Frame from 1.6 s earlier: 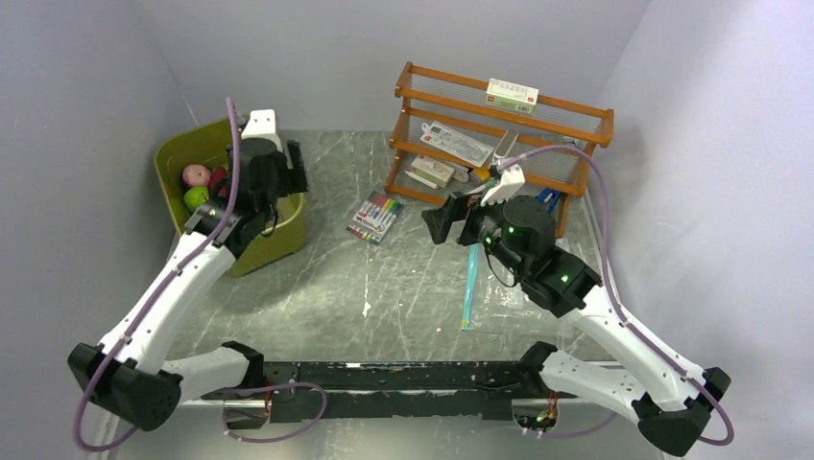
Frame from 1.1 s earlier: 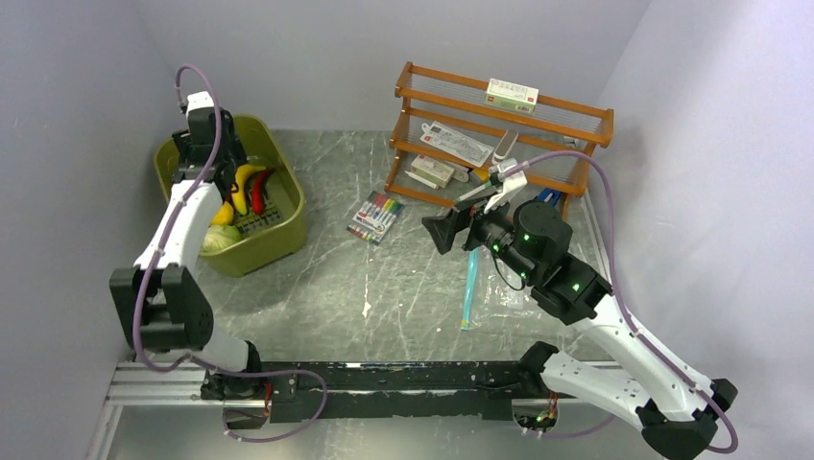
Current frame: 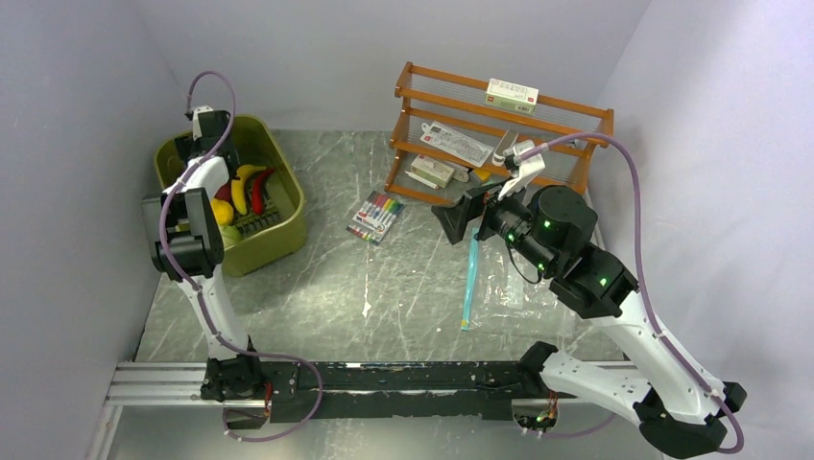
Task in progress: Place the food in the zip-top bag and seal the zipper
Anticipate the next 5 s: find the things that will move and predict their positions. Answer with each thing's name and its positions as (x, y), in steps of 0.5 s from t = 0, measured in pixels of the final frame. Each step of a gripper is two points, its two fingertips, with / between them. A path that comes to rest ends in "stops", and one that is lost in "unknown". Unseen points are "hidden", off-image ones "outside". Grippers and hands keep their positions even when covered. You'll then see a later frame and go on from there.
clear zip-top bag with blue zipper: (513, 282) (513, 282) (513, 282) (513, 282) (513, 282) (513, 282) (514, 283) (469, 233) (405, 210) (401, 209) (401, 204)
robot's left gripper: (189, 171)/(218, 164) (178, 177)/(208, 168) (182, 179)/(210, 171) (181, 180)/(209, 172) (182, 181)/(210, 172) (175, 153)/(205, 140) (192, 126)/(223, 113) (263, 150)/(286, 145) (358, 193)/(369, 205) (380, 204)/(393, 215) (387, 205)/(393, 209)
robot's right gripper: (433, 205)/(471, 189) (436, 205)/(474, 188) (437, 206)/(475, 189) (439, 209)/(476, 193) (454, 228)/(486, 239) (465, 264)/(478, 269) (477, 275)/(481, 276) (457, 232)/(458, 232) (417, 208)/(417, 208) (392, 202)/(393, 202) (392, 201)/(392, 201)

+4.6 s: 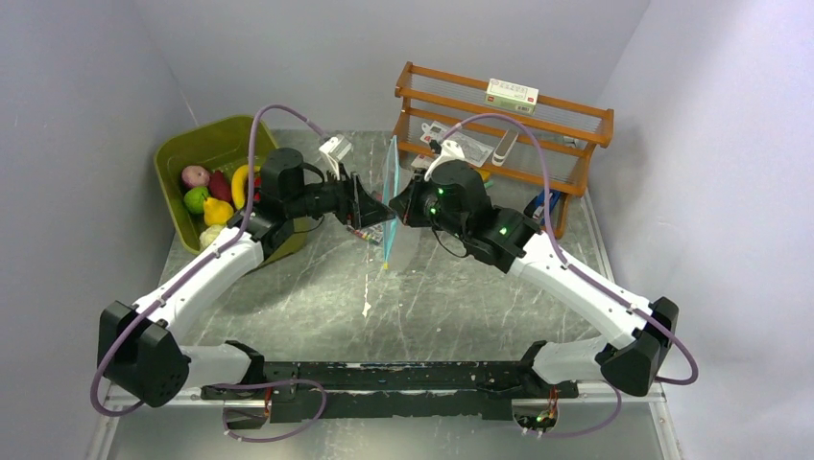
clear zip-top bag with blue zipper: (402, 210) (400, 203) (393, 203) (392, 206) (411, 208) (417, 212) (423, 216) (455, 222) (463, 260) (449, 250) (445, 248)
robot's left gripper: (381, 204)/(394, 214) (386, 206)/(389, 207) (376, 199)/(378, 199) (383, 203)/(385, 203) (380, 204)/(382, 204) (389, 207)/(391, 207) (378, 209)/(407, 214) (315, 159)/(355, 162) (218, 168)/(258, 161) (179, 177)/(216, 166) (178, 178)/(208, 169)
robot's right gripper: (391, 203)/(392, 203) (391, 202)/(392, 202) (411, 209)/(413, 209) (408, 209)/(413, 210) (443, 204)/(446, 205) (437, 199)/(438, 199) (434, 200)/(435, 200) (457, 199)/(458, 199) (435, 235)/(436, 235) (429, 229)/(430, 228) (427, 225)/(428, 225)

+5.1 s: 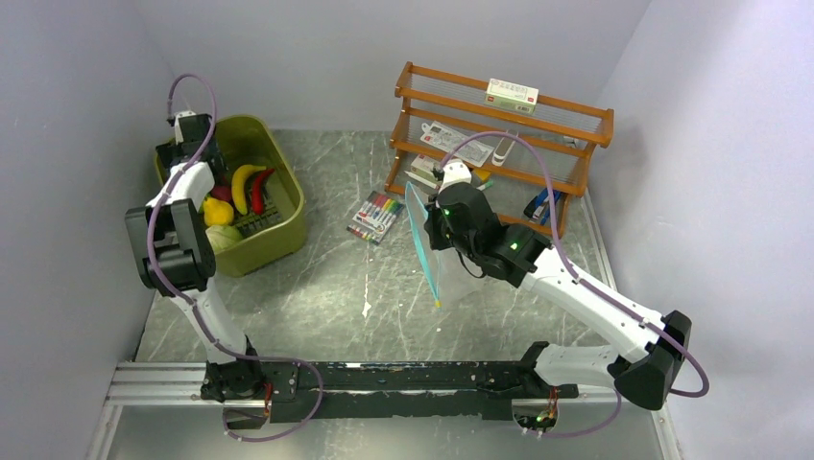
clear zip-top bag with blue zipper: (444, 248) (440, 248) (441, 248) (442, 248) (443, 250) (443, 253) (442, 255) (434, 254) (413, 246) (401, 243) (396, 242)
pink-purple onion: hidden hidden hidden hidden hidden hidden (233, 168) (270, 180) (305, 197) (336, 213) (350, 219)
robot's left gripper: (177, 180)/(208, 171) (181, 181)/(214, 173) (181, 181)/(209, 173) (185, 182)/(208, 175) (184, 173)/(207, 166) (192, 161)/(216, 152) (215, 164)/(239, 155) (257, 186)/(277, 180) (297, 199)/(307, 196) (333, 214)/(337, 214) (349, 223)/(349, 220)
robot's right gripper: (426, 225)/(427, 224) (423, 224)/(424, 223) (423, 224)/(425, 223) (425, 224)/(426, 224) (425, 225)/(426, 224) (424, 227)/(425, 227) (419, 232)/(420, 232) (408, 235)/(409, 235) (389, 221)/(389, 221) (372, 223)/(372, 223) (367, 221)/(368, 221)

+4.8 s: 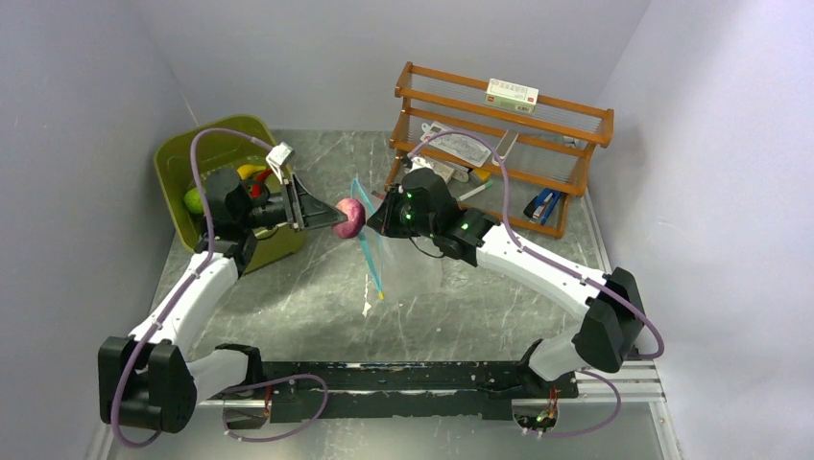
clear zip-top bag with blue zipper: (399, 243) (392, 241) (385, 234) (381, 239) (375, 238) (374, 234) (380, 230) (387, 231) (414, 233) (427, 250) (419, 249)
pink-purple onion: (348, 217) (351, 221) (347, 220) (343, 221) (345, 225) (357, 235) (379, 252) (389, 261) (418, 263) (440, 271) (435, 271)
robot's left gripper: (345, 218)/(346, 217) (346, 221)/(351, 218) (340, 220)/(351, 218) (336, 221)/(351, 218) (339, 224)/(353, 222) (339, 225)/(354, 223) (330, 212)/(347, 213) (347, 206)/(361, 210) (372, 204)/(379, 212) (378, 215)/(391, 224) (380, 227)/(393, 231)
robot's right gripper: (369, 222)/(370, 222) (366, 218)/(367, 218) (361, 214)/(362, 214) (352, 212)/(353, 212) (352, 213)/(352, 213) (356, 212)/(357, 212) (374, 208)/(375, 208) (381, 209)/(382, 209) (425, 201)/(426, 201) (407, 228)/(408, 229) (398, 220)/(398, 220)

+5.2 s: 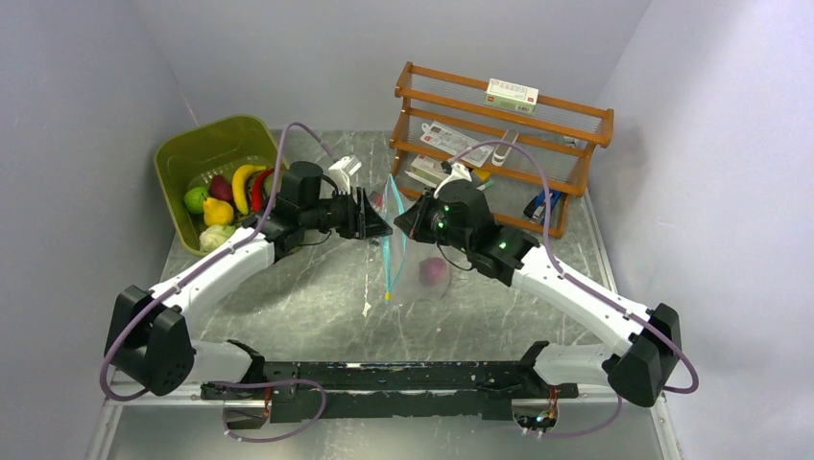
pink-purple onion: (432, 271) (432, 272) (444, 275) (455, 288) (455, 287) (449, 283) stops
robot's left gripper: (382, 229)/(391, 230) (377, 227)/(378, 227) (382, 238)/(384, 238) (375, 238)/(388, 240) (346, 199)/(377, 205) (264, 158)/(299, 155) (190, 186)/(217, 173) (192, 199)/(212, 186) (196, 206)/(212, 196) (202, 209)/(216, 201) (205, 207)/(215, 201)
robot's right gripper: (397, 220)/(397, 220) (414, 215)/(415, 215) (421, 214)/(422, 214) (419, 228)/(419, 228) (416, 227)/(417, 227) (416, 225)/(417, 225) (419, 232)/(420, 232) stops

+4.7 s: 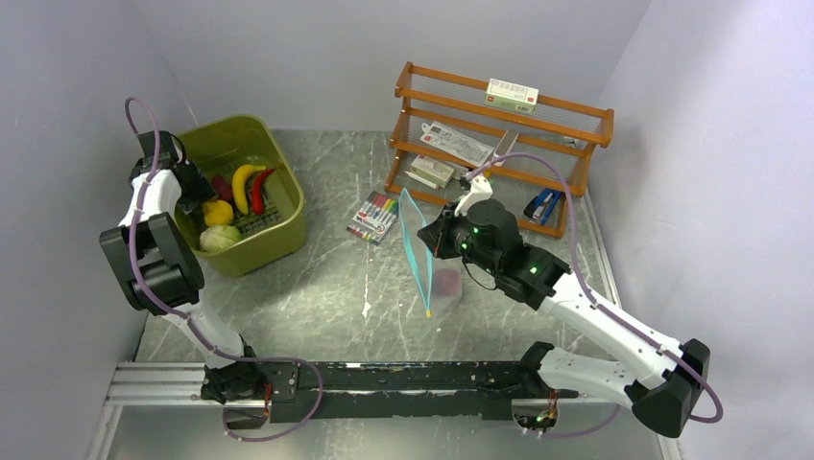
clear zip-top bag with blue zipper: (430, 255) (430, 255) (430, 255) (426, 256) (423, 251) (417, 250) (413, 252) (407, 252) (396, 247) (395, 247) (401, 242)
pink-purple onion: (446, 282) (446, 282) (446, 282) (444, 283) (444, 283) (437, 281) (434, 281) (435, 285) (416, 283) (415, 283) (408, 278)
yellow pear: (218, 211) (213, 202) (210, 192) (230, 176) (287, 183) (342, 207) (383, 224) (376, 228) (377, 236) (390, 257) (395, 249)
robot's left gripper: (204, 208)/(214, 201) (203, 201)/(213, 194) (197, 186)/(208, 180) (211, 168)/(222, 163) (268, 174)/(276, 171) (329, 196)/(334, 195) (369, 212)/(374, 210) (363, 216)/(371, 215) (366, 224)/(374, 224) (364, 226)/(380, 225) (352, 209)/(380, 212)
robot's right gripper: (420, 231)/(421, 231) (420, 231)/(421, 231) (419, 232)/(420, 232) (414, 234)/(415, 234) (403, 229)/(404, 229) (397, 226)/(398, 226) (396, 227)/(397, 227) (394, 224)/(395, 224) (388, 219)/(388, 220) (389, 219)/(390, 219) (398, 219)/(399, 219)

